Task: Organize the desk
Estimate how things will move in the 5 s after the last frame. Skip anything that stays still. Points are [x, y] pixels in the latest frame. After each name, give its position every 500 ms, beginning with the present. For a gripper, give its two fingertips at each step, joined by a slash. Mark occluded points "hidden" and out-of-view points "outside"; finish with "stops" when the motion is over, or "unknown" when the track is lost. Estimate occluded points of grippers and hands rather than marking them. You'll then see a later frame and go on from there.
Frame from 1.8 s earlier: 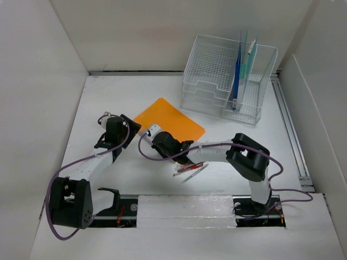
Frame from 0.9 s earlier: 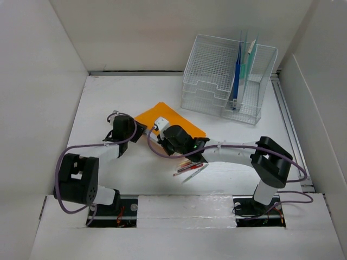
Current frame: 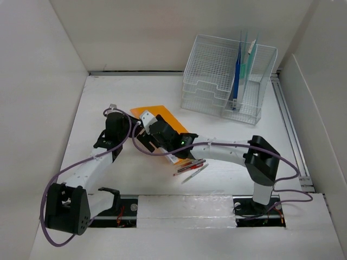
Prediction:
orange folder: [163, 134] [166, 131] [193, 123] [223, 151] [210, 150] stops
robot's left gripper: [145, 123]/[146, 122] [145, 123]/[146, 121] [132, 100]/[139, 91] [137, 116]/[145, 110] [148, 121]/[156, 116] [188, 116]/[205, 117] [174, 154]/[190, 154] [186, 166]/[197, 159] [186, 166]/[196, 158] [188, 166]/[197, 159] [189, 164]/[198, 158]
robot's right gripper: [147, 139]/[159, 127] [154, 133]/[159, 128] [191, 102]/[198, 98] [274, 36]/[274, 36] [227, 105]/[233, 105] [220, 126]/[236, 129] [220, 123]/[235, 128] [217, 120]/[232, 124] [217, 117]/[232, 120] stops

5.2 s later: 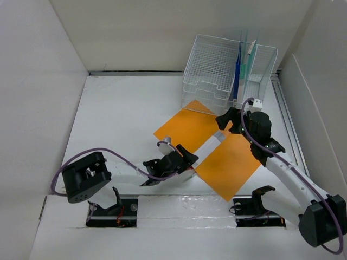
orange folder: [211, 148] [212, 147] [213, 147] [213, 148] [212, 149] [208, 153] [206, 156] [207, 159] [204, 157] [191, 155] [185, 152]
robot's left gripper: [190, 162]/[197, 157] [192, 158]/[195, 156] [194, 156]/[198, 153] [199, 148]/[200, 148] [198, 143]/[199, 142] [195, 145]/[196, 145] [197, 148]/[197, 148] [198, 150]/[199, 151] [208, 138]/[209, 139] [211, 136]/[212, 137] [195, 134]/[195, 135]
robot's right gripper: [216, 118]/[231, 120] [214, 121]/[228, 122] [212, 124]/[226, 124] [216, 124]/[230, 125] [224, 131]/[241, 134] [213, 133]/[228, 138] [211, 127]/[225, 133] [206, 133]/[221, 140] [201, 132]/[213, 139] [201, 134]/[202, 135] [209, 139]/[222, 140]

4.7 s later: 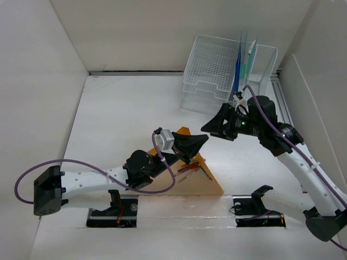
orange folder: [185, 154] [185, 150] [187, 149] [196, 146] [203, 140] [209, 136] [201, 124] [184, 106] [178, 97] [182, 109] [180, 148]
robot's left gripper: [207, 135]/[208, 136] [193, 133]/[194, 134] [193, 133]/[194, 134] [190, 122]/[193, 124] [166, 105]/[182, 116] [157, 109]/[180, 115] [188, 120]/[208, 135] [189, 120]/[210, 132] [192, 119]/[196, 120] [184, 124]/[185, 124] [177, 126]/[178, 126]
robot's right gripper: [201, 129]/[210, 134] [213, 137]/[228, 137] [195, 147]/[209, 144] [212, 131]/[212, 131] [219, 127]/[219, 127] [222, 119]/[222, 119] [208, 107]/[208, 107] [191, 93]/[191, 93] [187, 90]/[187, 90] [190, 95]/[195, 95] [200, 101]/[216, 97]

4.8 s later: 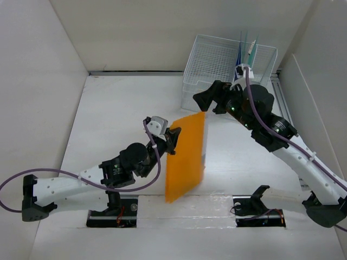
orange folder: [185, 155] [168, 134] [168, 143] [165, 141] [169, 111] [220, 63] [280, 56] [286, 52] [280, 46] [269, 56] [267, 62]
robot's left gripper: [179, 126]/[180, 127] [165, 114]/[166, 115] [164, 116]/[166, 116] [162, 115]/[163, 116] [137, 105]/[149, 111] [132, 115]/[150, 116] [158, 125]/[177, 131] [164, 131]/[182, 138] [169, 136]/[187, 143] [172, 137]/[190, 144] [174, 137]/[192, 144]
robot's right gripper: [195, 95]/[211, 95] [201, 114]/[210, 102] [194, 131]/[193, 114] [183, 135]/[182, 133] [192, 120]/[192, 118] [231, 81]/[233, 79] [280, 73]/[284, 74] [285, 67]/[288, 68] [279, 61]/[282, 61] [267, 71]/[270, 71] [264, 76]/[267, 77]

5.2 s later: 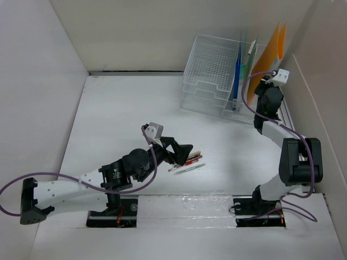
orange folder: [266, 65] [267, 66] [266, 67] [260, 73] [257, 76] stops
yellow highlighter: [189, 156] [189, 156] [189, 156] [189, 156] [189, 156] [189, 156] [188, 155] [188, 154] [189, 153] hidden [202, 65]
white pen: [190, 168] [190, 168] [190, 168] [190, 168] [190, 168] [190, 168] [190, 168] [190, 168] [191, 170] [202, 182] [211, 191]
red pen: [184, 165] [184, 165] [184, 165] [184, 165] [184, 165] [184, 165] [184, 165] [184, 165] [185, 167] [192, 177] [192, 177]
black pen: [188, 161] [188, 161] [188, 161] [188, 161] [188, 161] [188, 161] [188, 161] [188, 161] [189, 162] [195, 170] [195, 170]
robot's left gripper: [174, 138]/[192, 145] [176, 140]/[194, 147] [177, 141]/[195, 148] [185, 149]/[196, 153] [189, 153]/[194, 155] [187, 156]/[192, 158] [185, 154]/[191, 157] [186, 151]/[189, 152] [187, 152]/[191, 153] [189, 141]/[191, 142] [202, 57]/[205, 57]
robot's right gripper: [264, 77]/[266, 77] [266, 77]/[268, 78] [262, 77]/[264, 78] [253, 85]/[263, 88] [262, 78]/[267, 81] [243, 115]/[244, 115] [237, 123]/[238, 123] [235, 123]/[237, 123] [235, 124]/[236, 124] [237, 125]/[238, 125] [237, 128]/[238, 128]

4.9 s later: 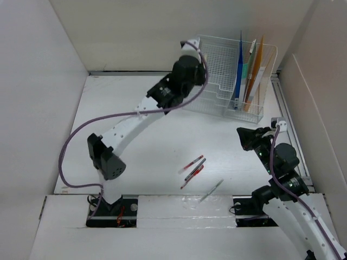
yellow highlighter: [202, 65] hidden hidden hidden [208, 70] stops
white pen: [211, 191] [211, 190] [201, 182] [196, 176] hidden hidden hidden hidden hidden hidden [198, 42]
robot's left gripper: [203, 72]/[205, 72] [206, 70]/[208, 70] [199, 68]/[215, 71] [205, 80]/[209, 81] [197, 173]/[200, 175] [199, 179]/[202, 181] [199, 176]/[202, 178] [196, 174]/[199, 176] [198, 175]/[199, 176] [210, 142]/[211, 143] [204, 53]/[206, 53]

